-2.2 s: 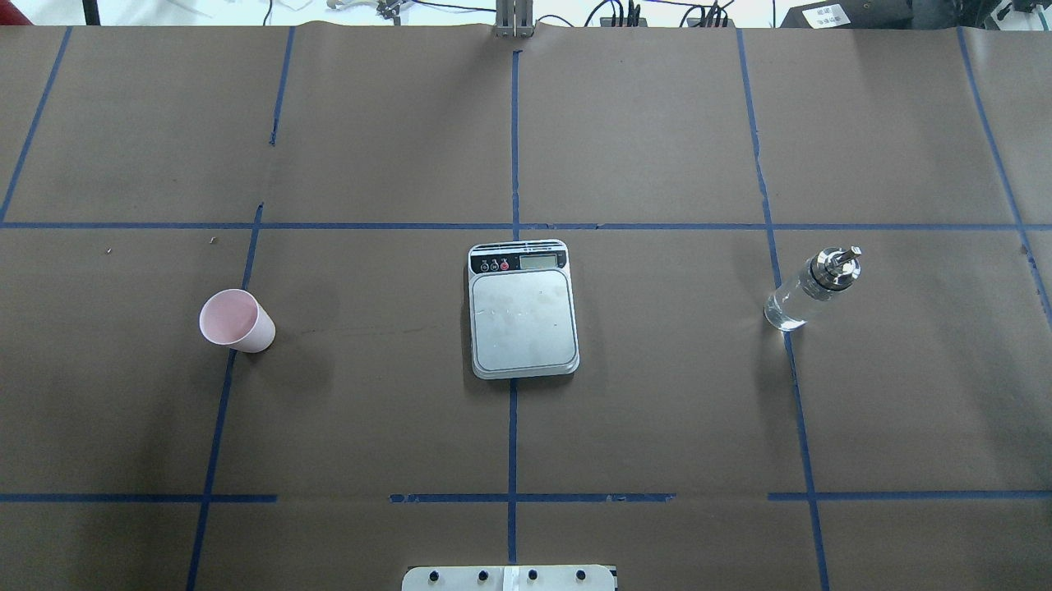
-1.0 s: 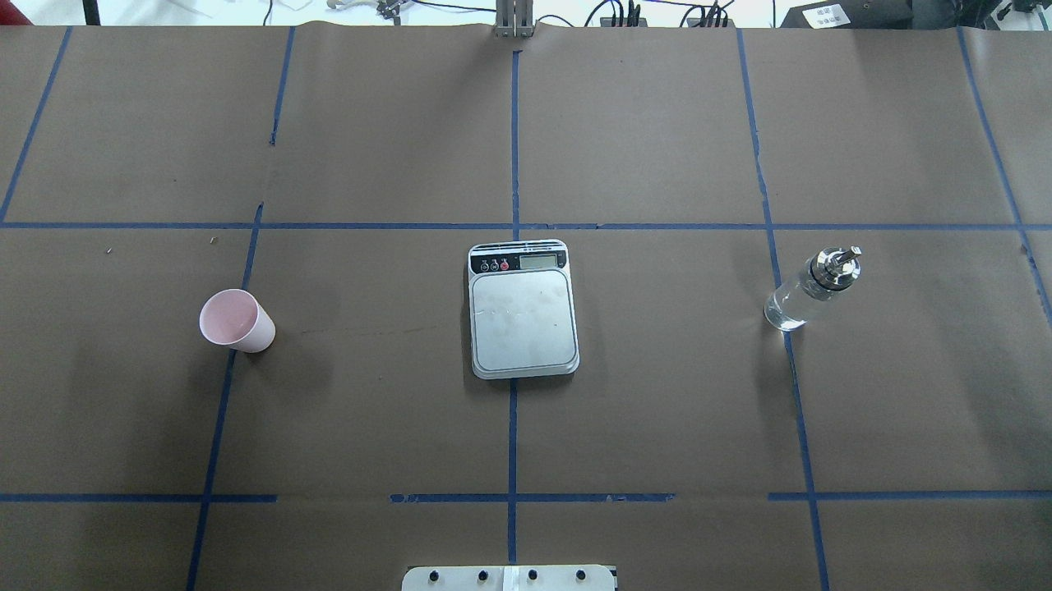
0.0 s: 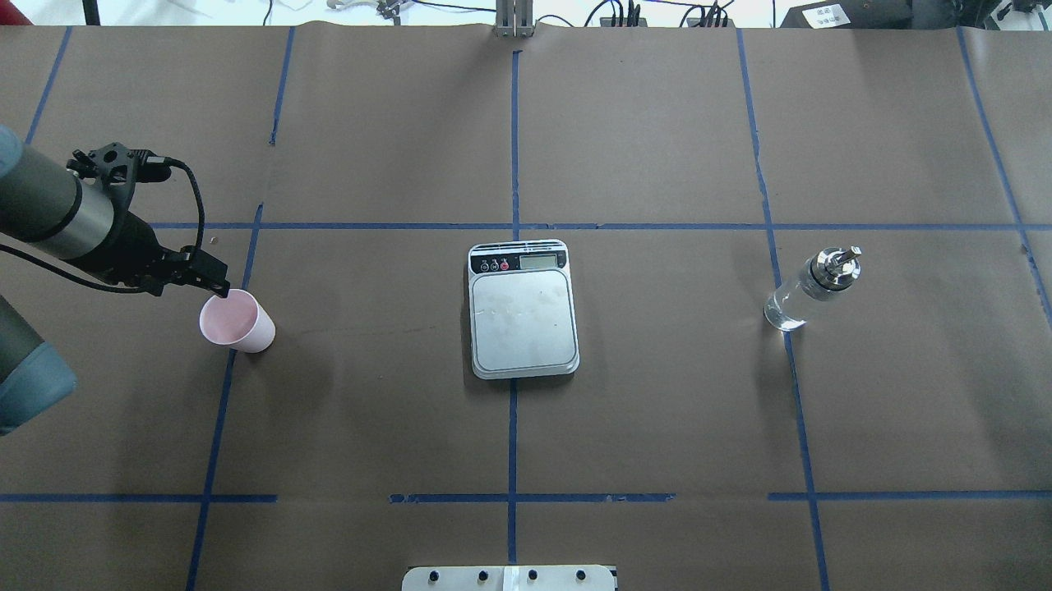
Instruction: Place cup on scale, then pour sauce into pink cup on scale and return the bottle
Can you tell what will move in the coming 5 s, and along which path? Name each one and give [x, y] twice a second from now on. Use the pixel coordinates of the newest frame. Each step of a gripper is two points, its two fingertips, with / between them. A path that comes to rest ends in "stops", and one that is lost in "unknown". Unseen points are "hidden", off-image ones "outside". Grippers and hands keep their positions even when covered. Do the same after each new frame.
pink cup: [237, 320] [237, 320] [237, 320] [238, 320] [264, 301] [365, 277] [483, 277] [523, 285] stops
robot's left gripper: [163, 288]/[224, 290] [170, 296]/[228, 298] [176, 309]/[230, 312] [199, 319]/[226, 321] [232, 306]/[234, 306] [327, 283]/[329, 283] [460, 276]/[463, 276] [498, 287]/[500, 287] [494, 288]/[513, 285] [462, 281]/[506, 273] [403, 241]/[448, 231]
robot's right gripper: outside outside outside outside outside outside outside outside outside outside [988, 284]/[1037, 275]

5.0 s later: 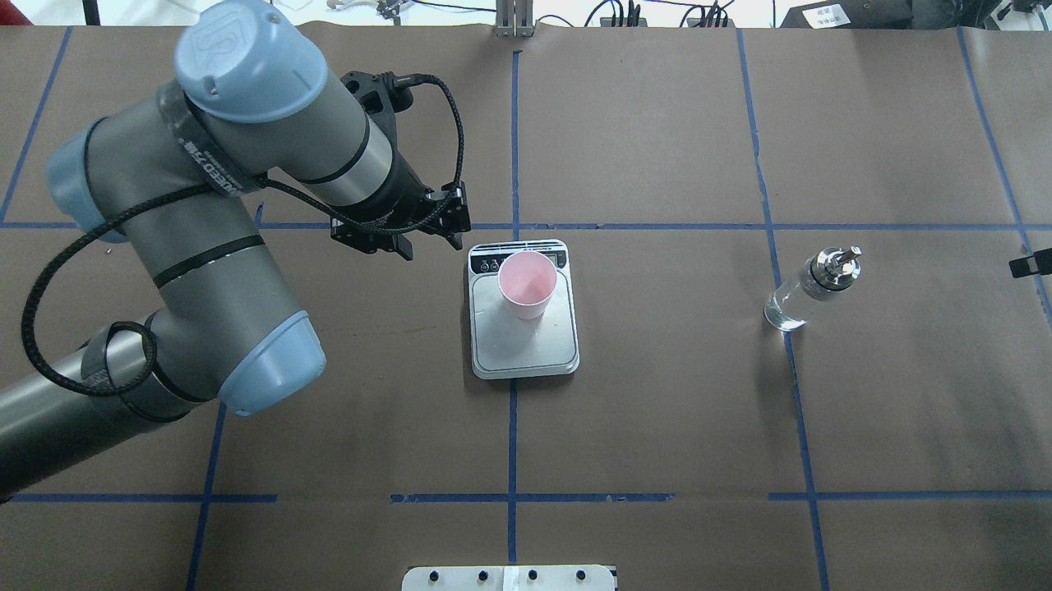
robot's left gripper: [401, 239]/[447, 229] [374, 217]/[420, 206] [342, 193]/[389, 185] [311, 167]/[361, 162] [296, 162]/[346, 157] [295, 162]/[345, 157] stops
robot's right gripper: [984, 287]/[1032, 278] [863, 344]/[912, 338] [797, 370]/[856, 366] [785, 329]/[846, 328] [778, 303]/[841, 302] [772, 290]/[835, 290] [776, 288]/[839, 289] [774, 290]/[836, 290] [778, 287]/[840, 287] [774, 281]/[834, 282] [777, 275]/[828, 275]

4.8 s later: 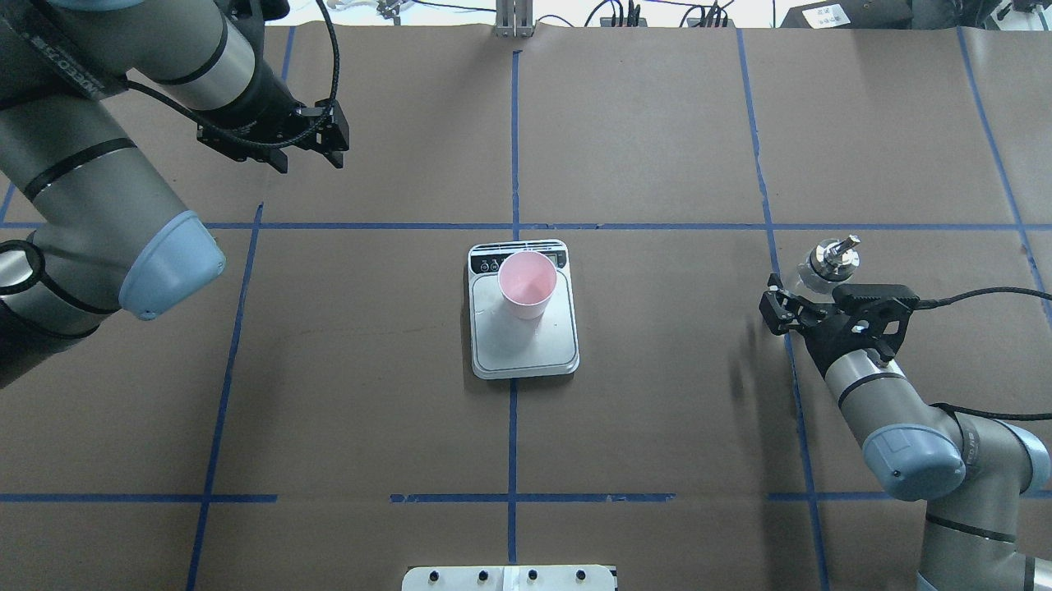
clear glass bottle with metal spout: [809, 286] [791, 273] [774, 260] [748, 245] [702, 223] [665, 215] [643, 227] stops
robot's left gripper: [287, 164]/[338, 160] [290, 163]/[341, 158] [280, 149]/[332, 147] [256, 141]/[309, 140] [243, 145]/[295, 146] [193, 144]/[248, 152] [180, 143]/[237, 152] stops
robot's right gripper: [773, 277]/[829, 278] [781, 269]/[824, 269] [749, 248]/[795, 243] [693, 235]/[739, 226] [651, 213]/[696, 199] [660, 222]/[703, 204] [639, 227]/[674, 205] [629, 230]/[656, 205] [637, 226]/[657, 200] [642, 226]/[655, 199] [652, 226]/[659, 198]

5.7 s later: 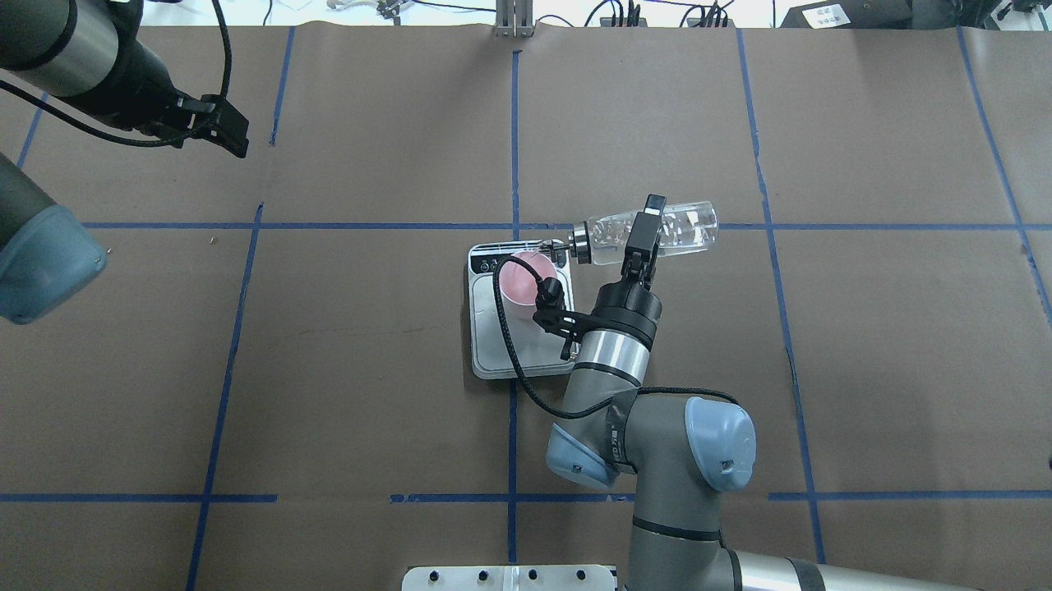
clear glass bottle with metal spout: [641, 233] [646, 233] [651, 233] [653, 237] [650, 247] [661, 253] [692, 253] [754, 248] [775, 256] [783, 266] [785, 272]
robot's right gripper: [655, 226]/[658, 198] [654, 225]/[655, 196] [661, 223]/[665, 194] [662, 229]/[672, 200] [648, 241]/[674, 216] [644, 259]/[686, 242] [664, 245]/[712, 242] [724, 237]/[772, 242] [748, 249]/[793, 256] [757, 256]/[802, 262] [760, 258]/[804, 265]

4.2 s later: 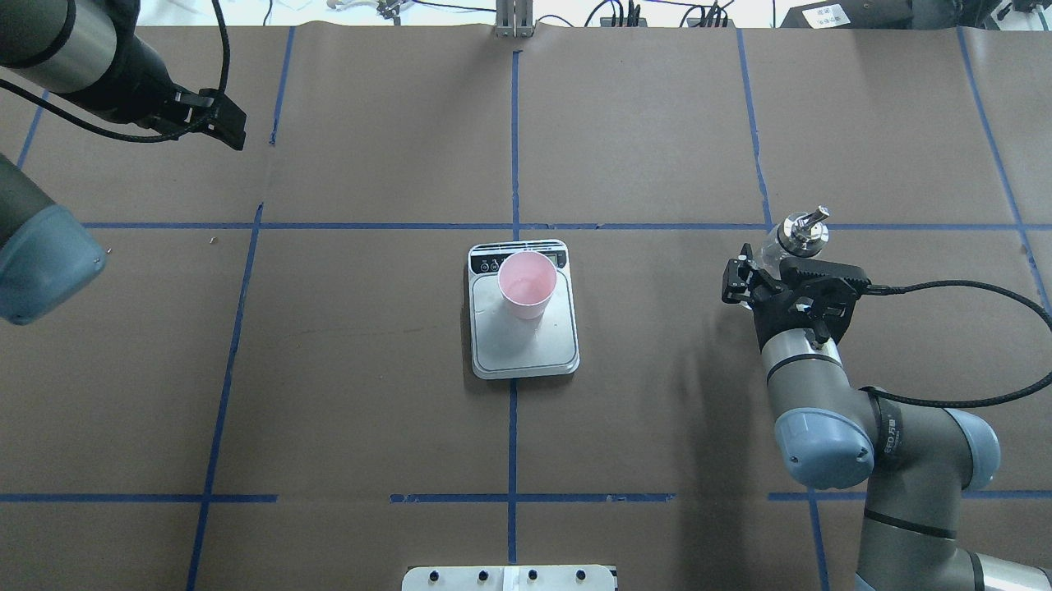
clear glass bottle with metal spout: [779, 259] [785, 270] [785, 273] [785, 275] [784, 278] stops
robot's left gripper: [180, 131]/[239, 141] [179, 132]/[238, 142] [177, 130]/[237, 140] [177, 130]/[237, 140] [178, 129]/[237, 139] [178, 130]/[237, 139] [177, 129]/[237, 139] [176, 129]/[236, 139] [176, 129]/[235, 139] [166, 124]/[224, 137] [131, 103]/[190, 123]
robot's right gripper: [754, 253]/[798, 259] [758, 257]/[802, 263] [761, 260]/[805, 266] [759, 263]/[803, 269] [759, 265]/[803, 271] [748, 265]/[811, 274] [743, 276]/[807, 285] [758, 313]/[823, 318] [801, 349]/[869, 350] [833, 360]/[903, 356] [875, 329]/[946, 316]

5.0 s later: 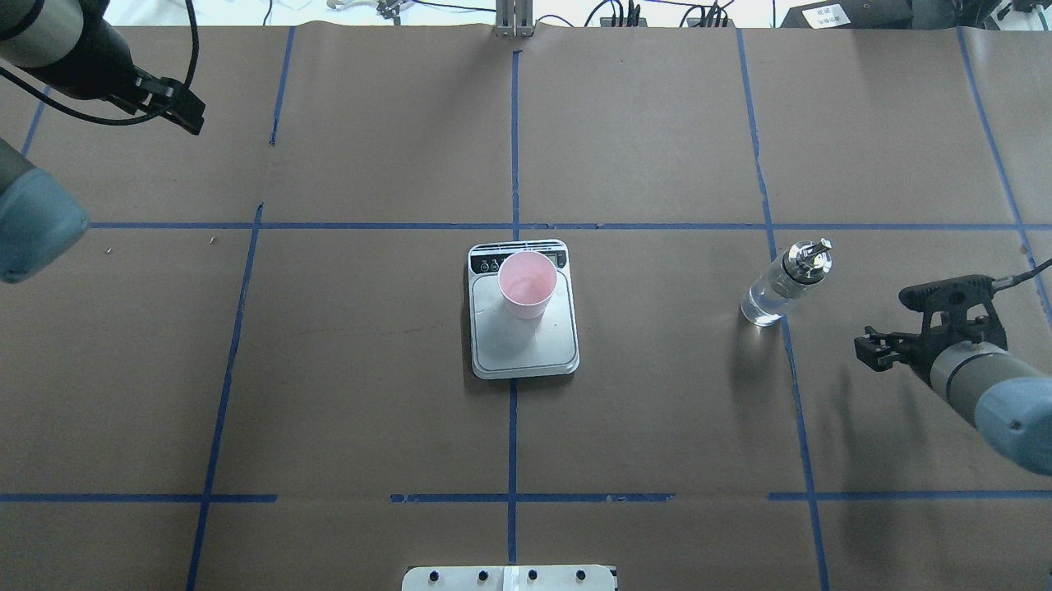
robot's left gripper: [127, 100]/[187, 121] [34, 64]/[90, 88] outside outside outside outside stops
robot's right gripper: [878, 327]/[949, 314] [933, 268]/[999, 248] [1002, 199]/outside outside outside outside outside outside outside outside outside

